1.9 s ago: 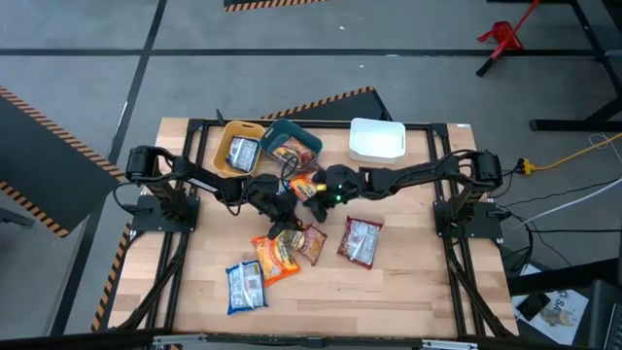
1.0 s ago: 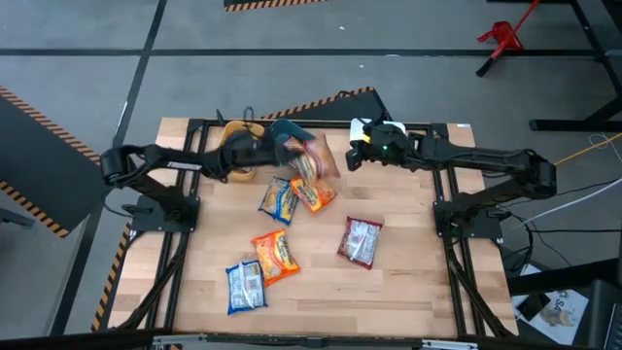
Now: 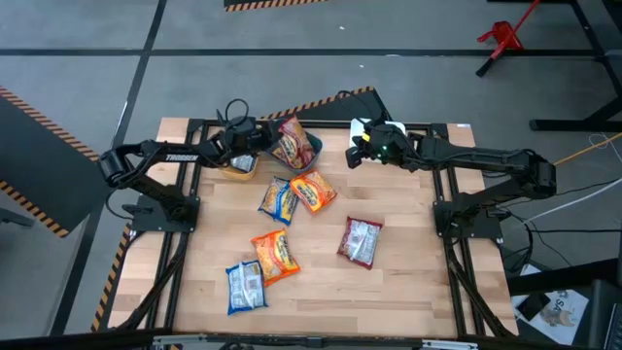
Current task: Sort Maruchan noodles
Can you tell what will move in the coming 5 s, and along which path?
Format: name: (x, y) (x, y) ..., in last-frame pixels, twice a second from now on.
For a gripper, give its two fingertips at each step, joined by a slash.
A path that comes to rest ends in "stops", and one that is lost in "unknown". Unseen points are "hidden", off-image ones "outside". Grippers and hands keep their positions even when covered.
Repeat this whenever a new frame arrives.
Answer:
robot's left gripper: (284, 134)/(284, 134) (282, 139)/(285, 136) (280, 144)/(284, 142) (279, 149)/(284, 148) (280, 150)/(285, 149) (280, 151)/(285, 151) (281, 154)/(286, 154) (282, 155)/(287, 156) (279, 152)/(284, 152) (267, 136)/(272, 135) (273, 141)/(275, 142)
robot's right gripper: (354, 138)/(354, 138) (351, 140)/(354, 138) (324, 155)/(329, 149) (297, 156)/(302, 149) (298, 162)/(303, 154) (303, 161)/(308, 153) (290, 145)/(295, 137) (293, 158)/(298, 150) (297, 157)/(301, 150) (298, 155)/(302, 148) (337, 173)/(342, 165)

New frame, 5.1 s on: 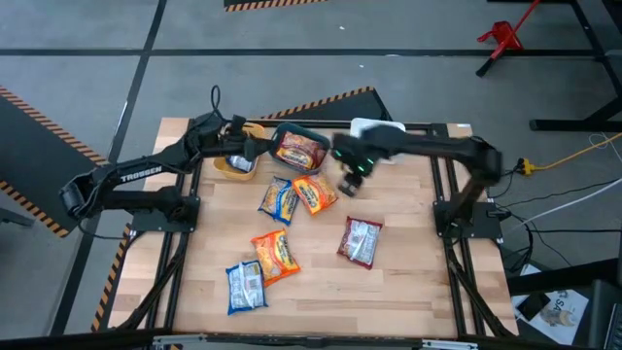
dark red and white noodle packet: (360, 242) (360, 242) (360, 242) (351, 240) (343, 238) (334, 235) (325, 218) (318, 190) (316, 170) stops
robot's left gripper: (275, 143)/(277, 144) (279, 147)/(281, 149) (279, 149)/(282, 152) (279, 151)/(281, 153) (279, 151)/(282, 153) (279, 151)/(282, 153) (280, 159)/(282, 162) (282, 163)/(284, 166) (291, 164)/(293, 166) (301, 165)/(302, 167) (303, 165)/(304, 167)
robot's right gripper: (352, 183)/(357, 176) (365, 228)/(375, 227) (364, 237)/(378, 237) (349, 236)/(361, 236) (349, 232)/(350, 232) (340, 227)/(340, 227) (332, 210)/(332, 210) (326, 180)/(326, 180) (324, 162)/(324, 162) stops

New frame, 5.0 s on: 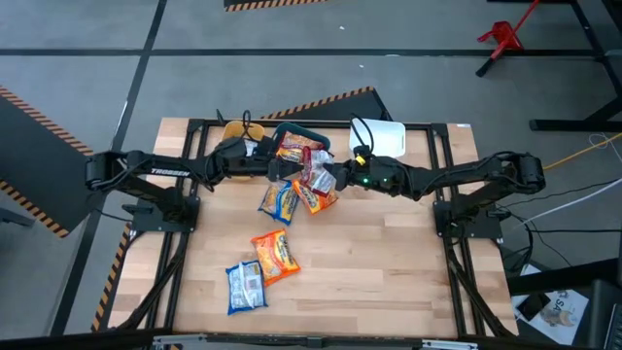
dark red and yellow noodle packet: (300, 151) (300, 151) (300, 151) (300, 151) (300, 151) (300, 151) (300, 151) (300, 151) (297, 150) (292, 149) (288, 147)
dark red and white noodle packet: (319, 171) (317, 176) (314, 174) (312, 173) (304, 154) (301, 140) (305, 146) (307, 149) (306, 148) stops
robot's left gripper: (303, 165)/(304, 167) (306, 173)/(307, 175) (306, 170)/(307, 171) (305, 165)/(305, 165) (298, 144)/(298, 144) (292, 133)/(293, 133) (301, 140)/(301, 140) (301, 143)/(304, 141) (298, 136)/(301, 133) (292, 130)/(294, 127) (287, 122)/(289, 119)
robot's right gripper: (324, 164)/(324, 164) (323, 167)/(323, 167) (321, 171)/(323, 169) (321, 175)/(324, 171) (334, 168)/(338, 164) (335, 167)/(339, 163) (336, 167)/(340, 163) (336, 168)/(341, 164) (337, 171)/(341, 166) (337, 171)/(342, 167) (340, 174)/(345, 170)

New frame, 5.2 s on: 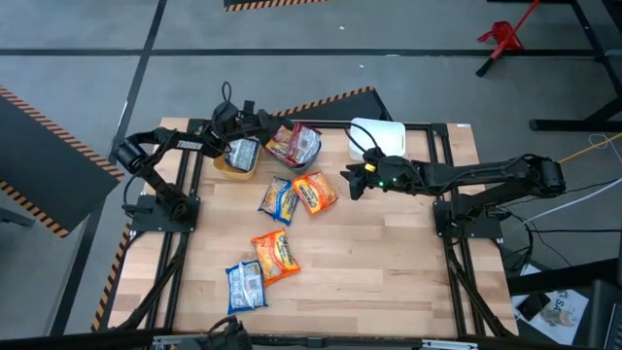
orange noodle packet: (314, 193) (314, 193) (314, 193) (314, 193) (314, 193) (314, 193) (311, 192) (311, 190) (314, 178) (317, 167) (317, 164)
robot's left gripper: (285, 120)/(286, 118) (277, 107)/(277, 105) (274, 125)/(273, 125) (269, 179)/(272, 181) (255, 187)/(262, 189) (265, 194)/(271, 197) (266, 194)/(272, 196) (266, 193)/(273, 196) (280, 187)/(285, 188) (287, 173)/(293, 173) (302, 168)/(307, 166)
robot's right gripper: (341, 172)/(346, 167) (331, 146)/(337, 142) (310, 150)/(314, 144) (336, 184)/(339, 177) (339, 204)/(343, 199) (328, 198)/(337, 188) (324, 203)/(333, 190) (328, 198)/(330, 196) (327, 197)/(327, 197) (329, 180)/(329, 180) (331, 177)/(331, 177)

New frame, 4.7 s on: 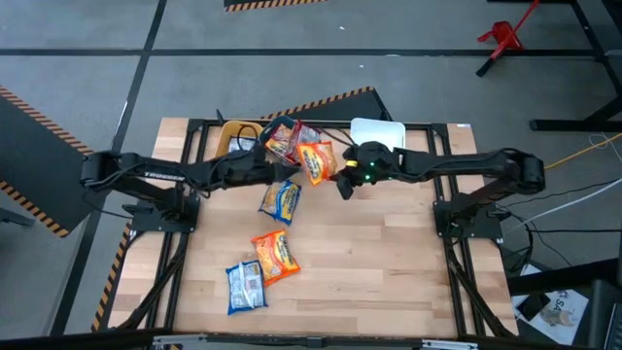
orange noodle packet: (318, 162) (317, 164) (320, 167) (323, 170) (333, 160) (351, 142) (370, 129) (367, 124) (364, 124) (362, 129) (361, 132)
robot's left gripper: (293, 170)/(299, 169) (305, 167)/(310, 164) (321, 163)/(325, 162) (328, 164)/(331, 163) (327, 150)/(330, 149) (357, 131)/(362, 131) (372, 120)/(378, 121) (366, 116)/(373, 118) (363, 116)/(370, 120) (367, 116)/(376, 124) (383, 120)/(390, 130)
robot's right gripper: (330, 178)/(330, 178) (331, 178)/(331, 178) (330, 186)/(330, 186) (333, 188)/(334, 186) (362, 196)/(368, 190) (389, 171)/(397, 165) stops

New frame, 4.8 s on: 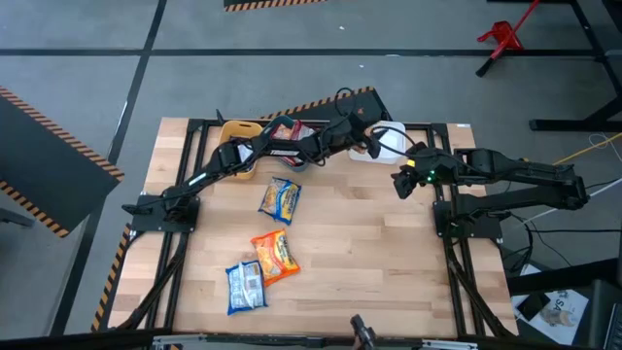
orange noodle packet: (275, 257) (275, 257) (275, 257) (275, 257) (275, 257) (276, 257) (279, 262) (281, 267) (282, 269) (284, 267) (306, 238)
robot's left gripper: (380, 120)/(387, 129) (365, 84)/(374, 97) (255, 139)/(261, 152) (259, 207)/(263, 219) (262, 225)/(264, 233) (264, 233)/(265, 241) (268, 248)/(266, 254) (270, 253)/(267, 260) (269, 257)/(268, 259) (274, 254)/(274, 254) (300, 231)/(300, 231)
robot's right gripper: (392, 175)/(400, 169) (391, 172)/(400, 166) (389, 176)/(397, 169) (373, 187)/(379, 180) (350, 214)/(354, 205) (333, 235)/(337, 225) (315, 247)/(318, 237) (308, 251)/(311, 241) (306, 249)/(310, 240) (311, 243)/(315, 233) (326, 219)/(330, 209)

